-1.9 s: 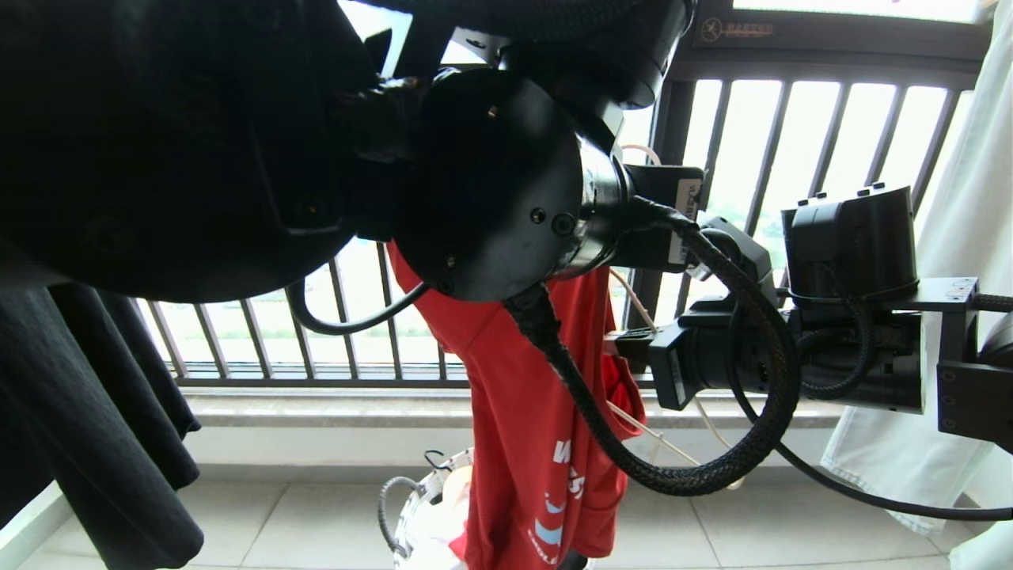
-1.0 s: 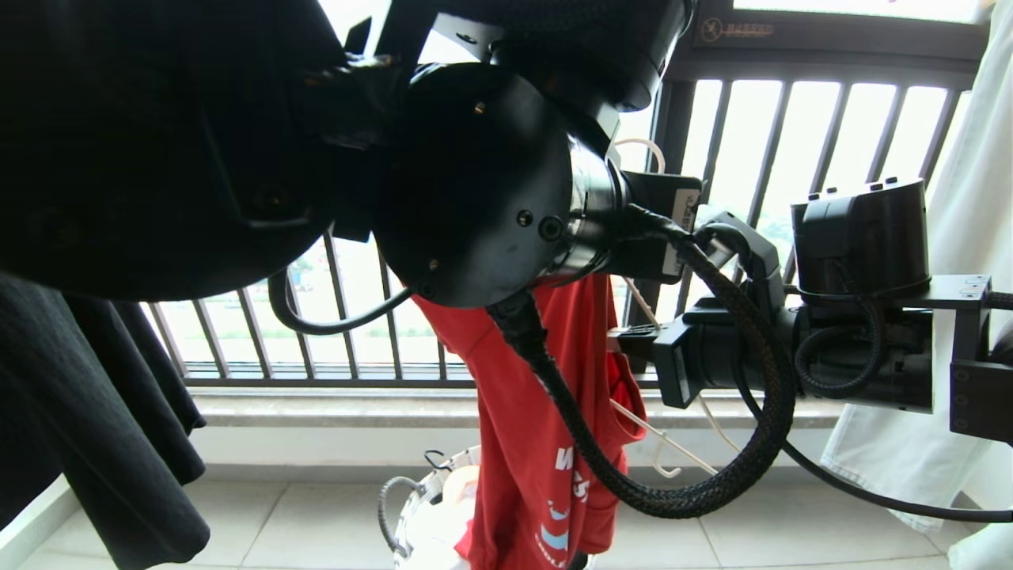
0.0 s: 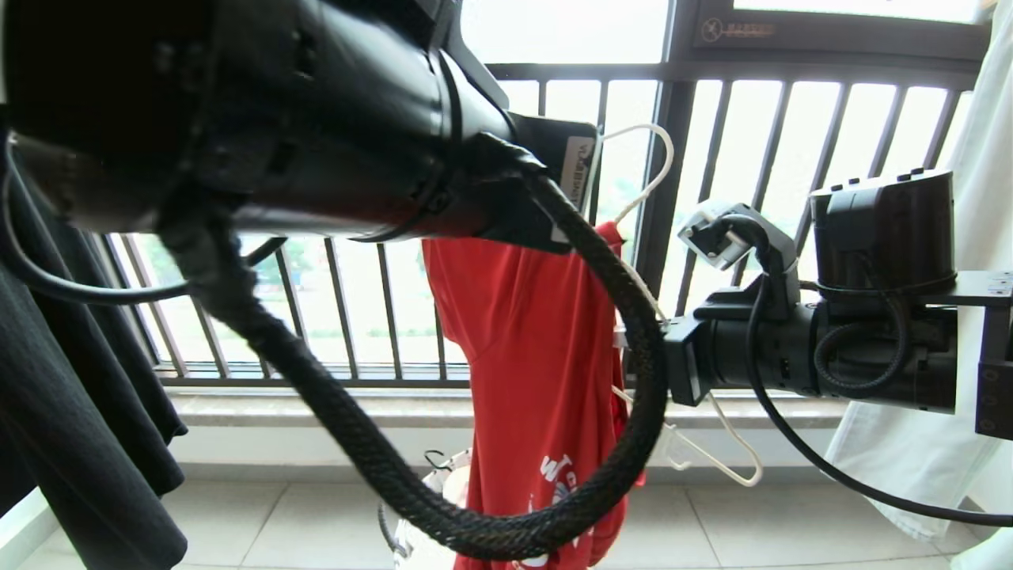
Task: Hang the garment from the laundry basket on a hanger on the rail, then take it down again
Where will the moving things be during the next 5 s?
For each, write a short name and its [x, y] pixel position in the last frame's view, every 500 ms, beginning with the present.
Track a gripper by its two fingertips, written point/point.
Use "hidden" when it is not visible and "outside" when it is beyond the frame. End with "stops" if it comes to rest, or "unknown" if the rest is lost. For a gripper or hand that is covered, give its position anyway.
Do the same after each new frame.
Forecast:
red printed T-shirt: [535, 396] [538, 396] [533, 399] [527, 402] [521, 407] [508, 424] [483, 464] [463, 488] [460, 498] [459, 474] [462, 480]
white wire hanger: [589, 306] [591, 306] [588, 310] [583, 315] [575, 322] [563, 343] [552, 386] [547, 419] [543, 429] [524, 385] [524, 391]
robot's left gripper: [481, 179]/[582, 194] [441, 168]/[446, 168] [386, 226]/[391, 227] [361, 298]/[365, 298] [378, 298]/[381, 299] [363, 322]/[365, 324] [355, 354]/[358, 356] [378, 415]/[380, 418] [369, 431]/[370, 434] [366, 384]/[367, 388] [375, 377]/[386, 408]
robot's right gripper: [617, 337]/[619, 336] [618, 336]/[621, 335] [617, 339]/[619, 338] [610, 347]/[612, 345] [603, 354]/[606, 352] [585, 378]/[587, 376] [581, 431]/[582, 428] [582, 472]/[583, 468] [583, 483]/[584, 479] [570, 427]/[571, 423] [579, 434]/[580, 430]

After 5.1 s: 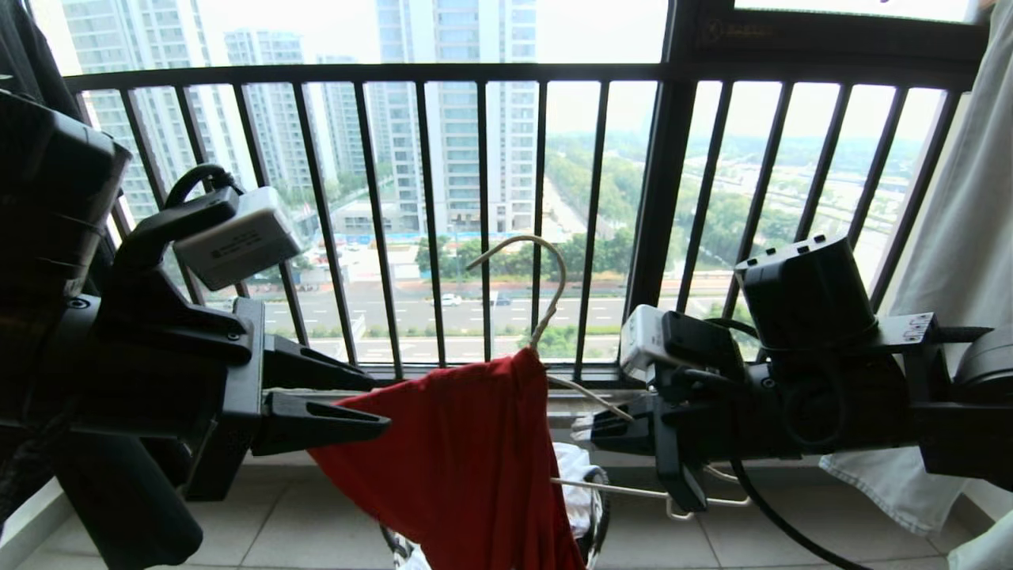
red printed T-shirt: [462, 481] [445, 495] [426, 497] [418, 494] [418, 490] [415, 488] [405, 489] [401, 484] [389, 467] [374, 437] [361, 419]
white wire hanger: [524, 393] [511, 407] [497, 410] [491, 407] [490, 402] [487, 401] [480, 403] [473, 392] [453, 362] [424, 314] [404, 287]
robot's left gripper: [374, 377]/[388, 416] [387, 366]/[413, 446] [421, 365]/[451, 461] [441, 358]/[482, 444] [446, 361]/[489, 446] [456, 383]/[473, 417] [461, 396]/[465, 403] [461, 394]/[464, 401] [453, 375]/[457, 382] [422, 311]/[427, 316] [408, 281]/[413, 284]
robot's right gripper: [578, 438]/[579, 434] [572, 462]/[572, 457] [570, 468]/[570, 463] [567, 461]/[567, 456] [568, 457]/[568, 452] [566, 450]/[566, 445] [564, 446]/[564, 441] [560, 469]/[566, 405] [589, 400]/[610, 329] [673, 330]/[694, 306] [653, 361]/[653, 360]

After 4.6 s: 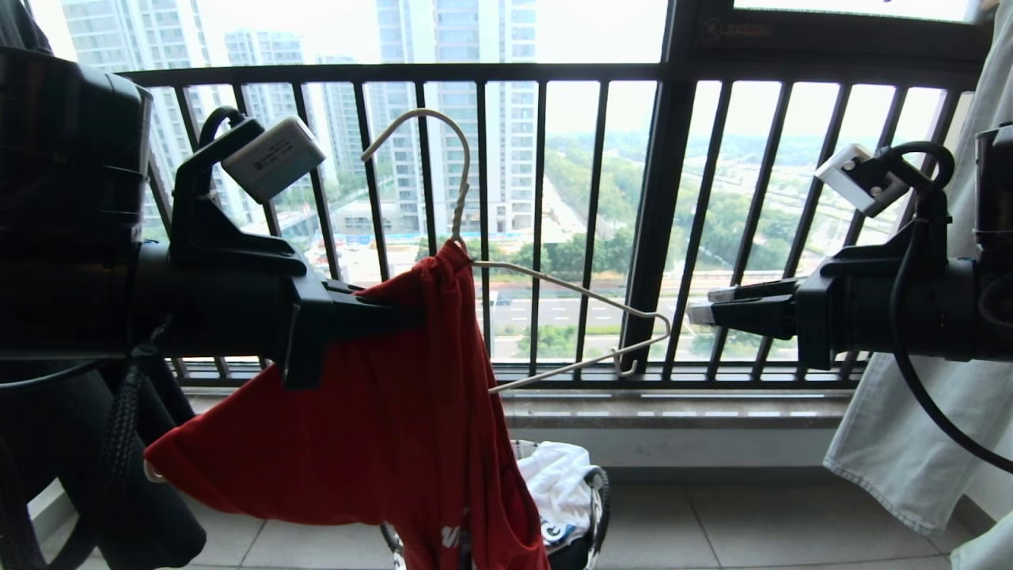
red printed T-shirt: [370, 431] [358, 416] [347, 400] [336, 386] [337, 383] [337, 382] [339, 379] [344, 377] [360, 383] [383, 393] [407, 402]
white wire hanger: [418, 304] [401, 282] [384, 261] [369, 240] [370, 237] [370, 236] [366, 233] [360, 229] [358, 230] [366, 241] [387, 262]
robot's left gripper: [419, 303]/[423, 308] [406, 273]/[411, 277] [381, 241]/[386, 243] [374, 235]/[380, 237] [374, 232]/[380, 234] [374, 231]/[379, 233] [368, 228]/[373, 229] [362, 224]/[367, 225] [361, 225]/[365, 226] [371, 236]/[376, 238] [402, 266]/[407, 268]
robot's right gripper: [692, 316]/[710, 303] [631, 380]/[632, 379] [535, 450]/[571, 429] [494, 437]/[552, 425] [485, 442]/[550, 427] [456, 436]/[524, 420] [492, 417]/[509, 414] [544, 366]/[545, 366] [587, 320]/[588, 321] [615, 313]/[616, 313] [641, 301]/[642, 302]

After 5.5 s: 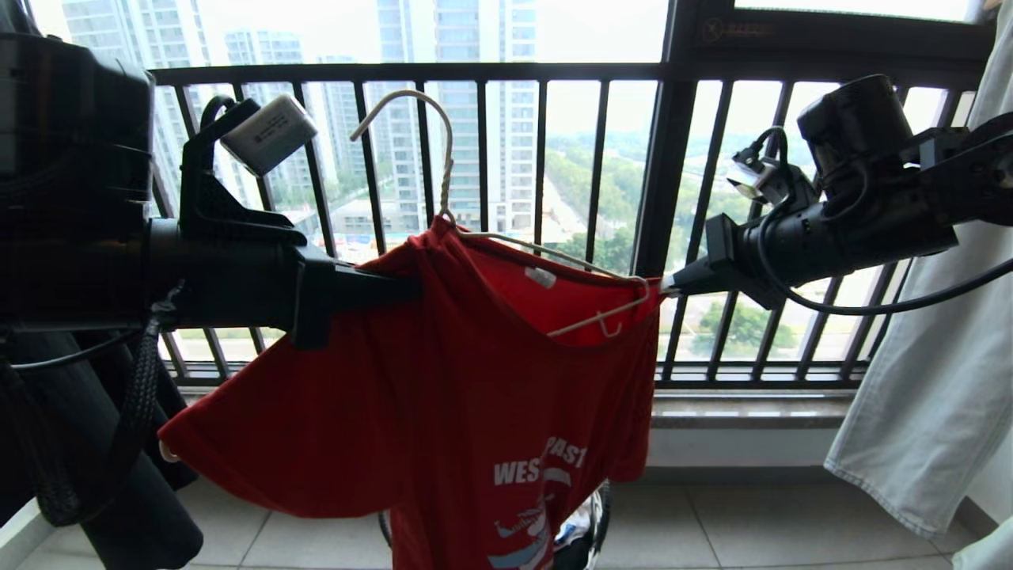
red printed T-shirt: [432, 412] [419, 421] [387, 428] [378, 410] [369, 393] [356, 382] [350, 378] stops
white wire hanger: [408, 285] [419, 296] [425, 300] [409, 271] [395, 247] [386, 234] [379, 229] stops
robot's left gripper: [414, 279]/[419, 282] [427, 293]/[431, 296] [437, 303]/[441, 306] [421, 268]/[426, 270] [405, 236]/[410, 237] [397, 226]/[403, 226] stops
robot's right gripper: [663, 292]/[664, 292] [672, 277]/[673, 278] [666, 285]/[667, 286] [655, 369]/[656, 369] [555, 395]/[585, 398] [518, 391]/[571, 405] [503, 377]/[564, 396] [494, 409]/[562, 418] [476, 428]/[549, 432] [467, 438]/[543, 439] [494, 436]/[528, 437]

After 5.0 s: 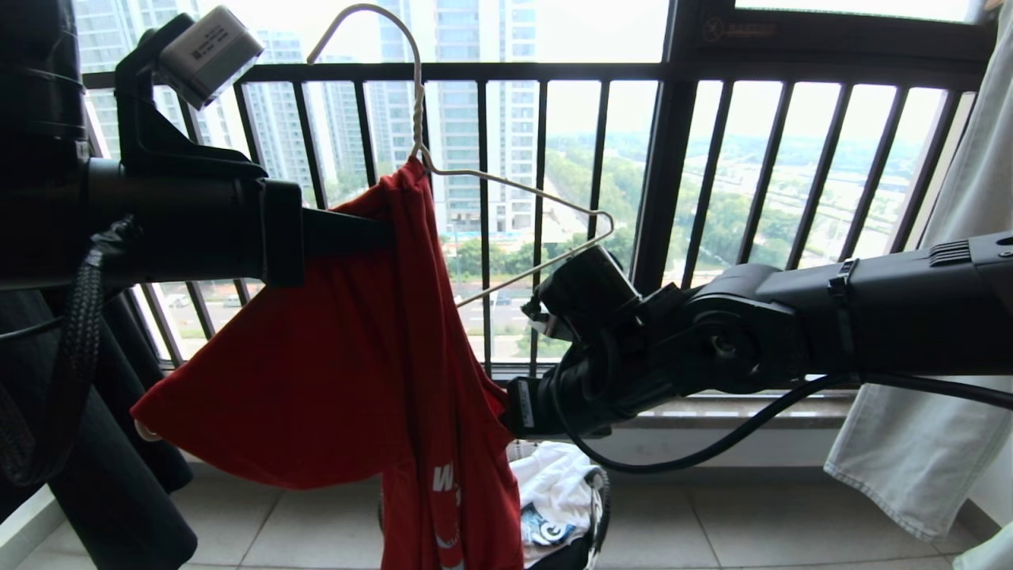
red printed T-shirt: [348, 377] [372, 383] [408, 396] [431, 408] [455, 420] [478, 430] [496, 438] [502, 444] [509, 439] [508, 445] [511, 450]
white wire hanger: [378, 228] [384, 237] [397, 258] [415, 280] [434, 302] [455, 327] [475, 351] [485, 365] [492, 362] [491, 365] [492, 370]
robot's left gripper: [396, 224]/[402, 225] [401, 229]/[406, 230] [426, 253]/[431, 254] [447, 279]/[453, 281] [461, 300]/[466, 303] [471, 319]/[477, 322] [493, 339]/[498, 342] [509, 361]/[515, 365] [510, 349]/[516, 352] [510, 351]/[516, 355] [518, 361]/[525, 366]
robot's right gripper: [494, 436]/[528, 437] [559, 378]/[560, 378] [604, 328]/[605, 329] [628, 307]/[629, 308] [637, 296]/[638, 296] [644, 283]/[645, 283] [634, 286]/[635, 287] [628, 289]/[629, 290] [623, 290]/[624, 290] [651, 287]/[652, 287] [684, 282]/[685, 282]

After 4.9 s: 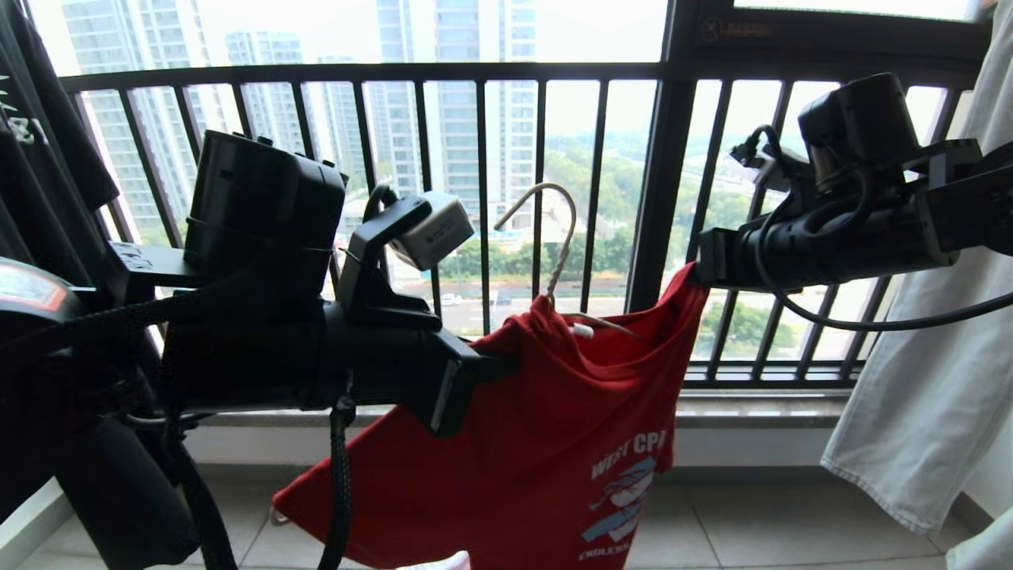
red printed T-shirt: [508, 445] [518, 463] [526, 465] [531, 467] [537, 470] [544, 470] [540, 458] [535, 444] [530, 431] [529, 436] [529, 442]
white wire hanger: [488, 363] [504, 392] [513, 404] [517, 404] [519, 401] [524, 390] [517, 381] [510, 373] [503, 364] stops
robot's left gripper: [512, 353]/[518, 357] [534, 383]/[541, 388] [534, 389]/[540, 393] [539, 386]/[546, 391] [541, 381]/[548, 385] [543, 369]/[549, 373] [542, 369]/[549, 372] [527, 352]/[533, 356] [514, 346]/[520, 349] stops
robot's right gripper: [682, 282]/[683, 282] [674, 286]/[676, 287] [649, 303]/[650, 303] [620, 314]/[621, 314] [588, 336]/[590, 336] [582, 350]/[584, 349] [583, 352]/[585, 351] [585, 340]/[587, 340] [632, 271]/[633, 271] [682, 250]/[683, 251] [692, 260]/[694, 260]

